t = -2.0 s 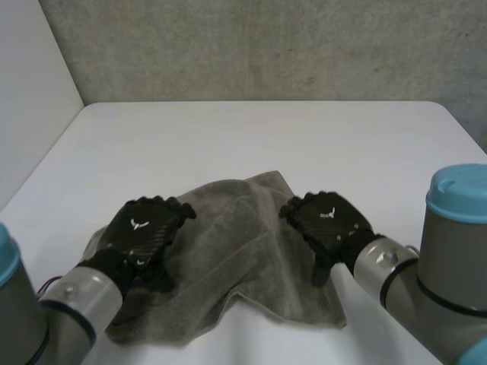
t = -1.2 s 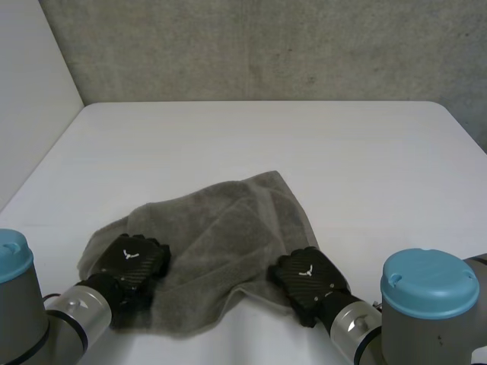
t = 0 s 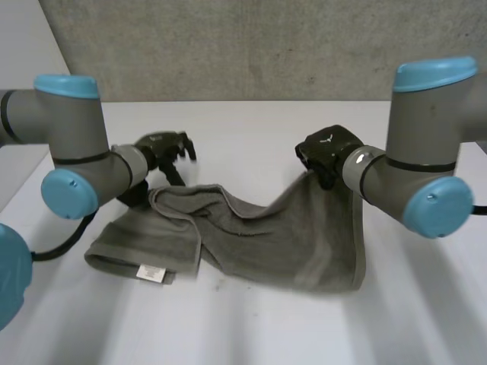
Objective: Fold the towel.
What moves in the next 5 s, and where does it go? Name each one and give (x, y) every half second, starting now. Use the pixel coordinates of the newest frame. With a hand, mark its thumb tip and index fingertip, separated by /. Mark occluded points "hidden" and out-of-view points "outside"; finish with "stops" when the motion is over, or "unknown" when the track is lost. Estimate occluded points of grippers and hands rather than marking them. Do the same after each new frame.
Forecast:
gray towel: (239, 236) (242, 227) (241, 228) (240, 229) (240, 230) (246, 222) (258, 244) (255, 243) (249, 233) (236, 30) (230, 140)
left hand: (182, 186)/(194, 159) (165, 200)/(178, 155) (162, 207)/(175, 172) (159, 214)/(172, 189) (156, 221)/(169, 205) (145, 199)/(150, 185) (119, 215)/(128, 201) (117, 210)/(127, 197) (122, 199)/(132, 186) outside (131, 203)/(139, 190)
right hand: (326, 186)/(304, 163) (338, 177)/(321, 151) (337, 186)/(319, 159) (336, 195)/(317, 167) (335, 205)/(315, 176) (342, 184)/(321, 154) (376, 217)/(338, 191) (373, 204)/(340, 181) (359, 177)/(338, 155) outside (334, 209)/(307, 182)

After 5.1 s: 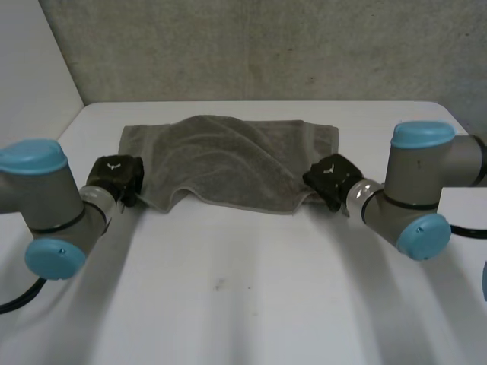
gray towel: (229, 162) (229, 167) (237, 179) (248, 200) (246, 188) (248, 190) (250, 191) (260, 197) (270, 203) (270, 205) (264, 204)
left hand: (131, 203)/(139, 190) (100, 200)/(109, 188) (90, 221)/(100, 207) (100, 196)/(112, 181) (122, 165)/(129, 144) (129, 172)/(133, 113) (117, 196)/(122, 126) (116, 194)/(120, 122) (116, 192)/(118, 119) (118, 193)/(120, 120) (122, 197)/(125, 124)
right hand: (334, 209)/(307, 182) (361, 208)/(344, 179) (395, 221)/(362, 190) (399, 196)/(368, 174) (366, 157)/(349, 132) (366, 161)/(346, 120) (378, 201)/(356, 161) (348, 172)/(323, 134) (318, 144)/(291, 106) (288, 162)/(257, 123) (257, 212)/(222, 169)

